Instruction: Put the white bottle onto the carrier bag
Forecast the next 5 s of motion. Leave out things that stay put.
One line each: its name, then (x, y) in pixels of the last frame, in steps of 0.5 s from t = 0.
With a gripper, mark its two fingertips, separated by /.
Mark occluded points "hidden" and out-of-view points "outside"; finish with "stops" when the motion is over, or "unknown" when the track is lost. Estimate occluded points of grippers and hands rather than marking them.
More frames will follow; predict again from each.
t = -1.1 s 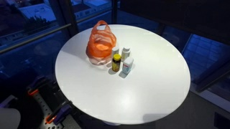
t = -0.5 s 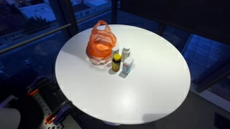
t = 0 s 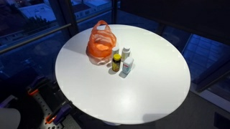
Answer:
gripper: outside outside outside outside (85, 4)/outside (92, 9)/(79, 2) (108, 15)/(96, 8) (119, 24)/(109, 17) (127, 34)/(118, 27) (131, 43)/(123, 35) (132, 49)/(125, 42)

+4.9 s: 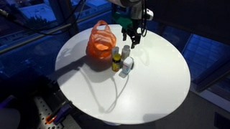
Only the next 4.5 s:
white bottle with yellow label: (126, 54) (126, 54) (126, 51) (126, 38) (117, 27) (106, 31) (103, 38) (105, 44) (106, 47) (106, 47)
gripper: (132, 48)/(125, 41) (131, 51)/(125, 45) (129, 49)/(126, 46) (130, 34)/(126, 31) (121, 23)/(117, 20) (109, 27)/(105, 24) (107, 35)/(103, 32) (109, 42)/(105, 39) (110, 41)/(104, 37) (105, 28)/(94, 21)

